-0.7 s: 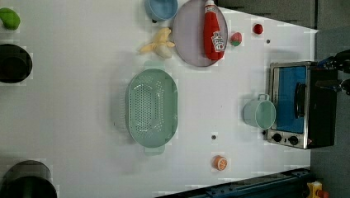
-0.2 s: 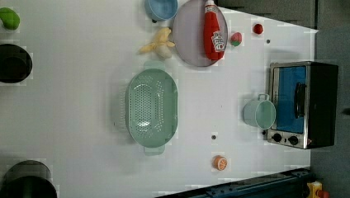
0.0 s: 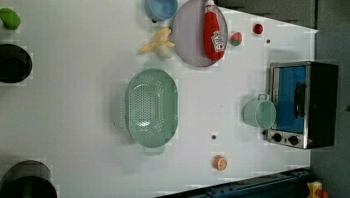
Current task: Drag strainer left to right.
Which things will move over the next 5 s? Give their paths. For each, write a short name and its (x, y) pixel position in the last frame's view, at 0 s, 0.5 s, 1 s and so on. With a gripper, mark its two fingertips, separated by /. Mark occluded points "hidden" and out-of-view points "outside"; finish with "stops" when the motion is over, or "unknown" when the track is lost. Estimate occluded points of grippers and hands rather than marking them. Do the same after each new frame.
green oval strainer: (151, 108) (151, 108) (151, 108) (151, 108) (151, 108) (153, 110) (163, 109) (179, 107) (196, 104) (211, 103) (223, 103)
black robot gripper: outside outside outside (144, 109)/(152, 139) (144, 104)/(149, 132) (149, 107)/(153, 133) (163, 107)/(167, 132) (181, 101)/(184, 125) (200, 95)/(202, 119) (216, 93)/(218, 116) (227, 94)/(229, 116)

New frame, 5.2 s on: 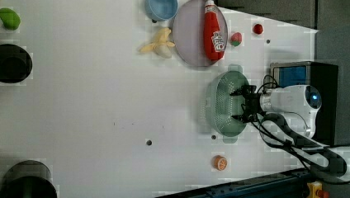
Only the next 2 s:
black robot gripper: (230, 95)/(232, 117) (235, 95)/(237, 117) (256, 96)/(264, 120) outside outside

